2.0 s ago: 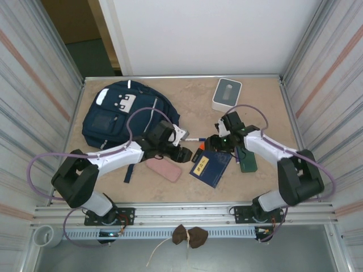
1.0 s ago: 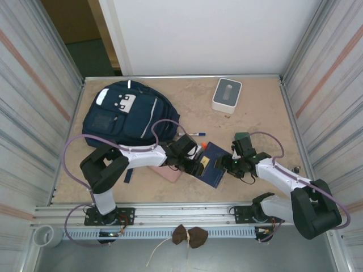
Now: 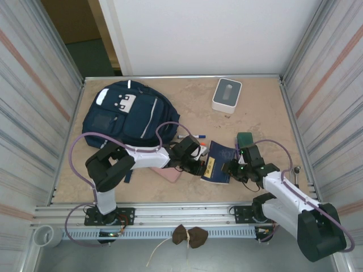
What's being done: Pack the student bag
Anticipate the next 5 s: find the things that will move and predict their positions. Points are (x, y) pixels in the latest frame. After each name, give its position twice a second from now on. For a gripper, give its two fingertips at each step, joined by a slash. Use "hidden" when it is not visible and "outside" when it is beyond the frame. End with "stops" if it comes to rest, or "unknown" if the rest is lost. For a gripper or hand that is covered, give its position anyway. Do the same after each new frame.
blue book with yellow label: (218, 163) (220, 148) (218, 133) (214, 133) (210, 131) (208, 130) (205, 129) (186, 119) (154, 105) hidden hidden
left gripper: (205, 167)/(202, 175) (198, 150)/(194, 159) (175, 124)/(171, 133) (165, 115)/(161, 124) (166, 115)/(162, 124) (164, 115)/(160, 123) (162, 115)/(158, 122) (148, 106)/(146, 110) (132, 94)/(133, 98) (129, 90)/(130, 93) (130, 89)/(130, 92)
right gripper: (225, 165)/(222, 171) (227, 151)/(226, 156) (226, 137)/(224, 141) (223, 135)/(221, 139) (220, 132)/(218, 136) (217, 130)/(216, 135) (215, 129)/(213, 134) (195, 119)/(194, 123) (162, 104)/(160, 108) (146, 101)/(144, 105) (146, 114)/(148, 120)

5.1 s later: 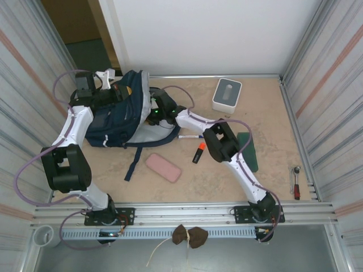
navy backpack: (131, 112) (132, 112) (139, 109) (153, 105) (170, 109) (175, 109) (171, 106) (169, 105) (170, 103) stops
left gripper: (130, 88)/(130, 92) (132, 90)/(132, 93) (145, 88)/(145, 91) (167, 86)/(167, 90) (182, 99)/(181, 103) (166, 125)/(159, 132) (160, 142)/(152, 150) (162, 143)/(153, 149) (161, 131)/(156, 135) (160, 125)/(157, 129) (159, 125)/(157, 128)
right gripper: (147, 117)/(149, 124) (172, 100)/(171, 109) (176, 111)/(175, 116) (193, 106)/(192, 111) (210, 111)/(209, 115) (214, 105)/(213, 109) (211, 98)/(210, 102) (210, 96)/(209, 100) (214, 96)/(213, 104) (181, 124)/(184, 134) (167, 133)/(172, 142)

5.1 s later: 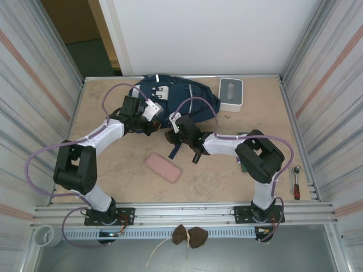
right gripper: (165, 133)/(170, 142) (166, 129)/(169, 136) (171, 127)/(173, 132) (168, 128)/(171, 135) (166, 128)/(168, 135) (170, 126)/(172, 131) (181, 124)/(182, 128) (187, 123)/(188, 129) (187, 122)/(189, 129) (188, 123)/(189, 129) (190, 121)/(191, 127)

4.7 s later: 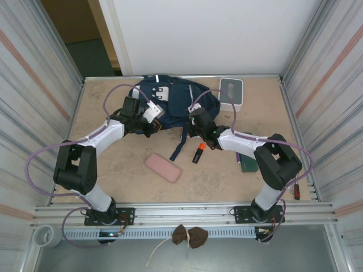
left gripper: (161, 125)/(158, 129) (161, 125)/(158, 129) (163, 127)/(159, 132) (166, 130)/(159, 136) (172, 137)/(163, 143) (173, 138)/(165, 144) (171, 126)/(167, 130) stops
right gripper: (188, 123)/(189, 128) (192, 120)/(193, 126) (195, 121)/(196, 128) (198, 122)/(199, 130) (202, 124)/(203, 133) (202, 125)/(204, 134) (191, 131)/(195, 140) (182, 130)/(187, 139) (181, 127)/(185, 136) (183, 125)/(187, 133) (193, 119)/(196, 125)

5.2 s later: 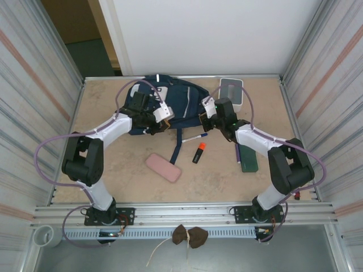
navy backpack: (167, 104) (164, 104) (164, 104) (164, 104) (164, 104) (161, 105) (161, 107) (158, 107) (156, 106) (154, 107) (152, 107)
left gripper: (169, 125)/(166, 129) (163, 126)/(159, 129) (163, 126)/(159, 129) (163, 126)/(159, 129) (163, 126)/(159, 130) (168, 128)/(164, 132) (185, 131)/(179, 136) (174, 129)/(170, 133) (173, 128)/(169, 133) (181, 127)/(176, 132) (171, 125)/(167, 130)
right gripper: (200, 116)/(201, 121) (201, 116)/(202, 121) (199, 116)/(200, 122) (198, 118)/(199, 125) (199, 119)/(200, 125) (197, 121)/(197, 127) (193, 122)/(193, 128) (196, 122)/(197, 128) (192, 121)/(193, 126) (189, 121)/(190, 127) (188, 120)/(189, 125)

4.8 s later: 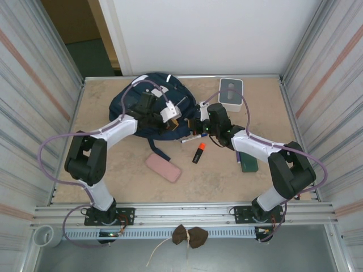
navy backpack: (154, 107) (149, 107) (147, 108) (147, 108) (146, 108) (145, 110) stops
left gripper: (178, 125)/(174, 129) (162, 126)/(158, 130) (168, 126)/(164, 132) (173, 124)/(169, 130) (168, 122)/(165, 128) (160, 124)/(157, 129) (161, 126)/(158, 131) (167, 127)/(163, 132) (173, 128)/(169, 132) (174, 127)/(170, 132) (169, 127)/(164, 132)
right gripper: (188, 121)/(189, 126) (188, 118)/(188, 124) (184, 119)/(185, 125) (184, 119)/(185, 125) (184, 117)/(185, 123) (183, 115)/(184, 123) (182, 116)/(183, 124) (181, 118)/(182, 125) (180, 119)/(181, 127) stops

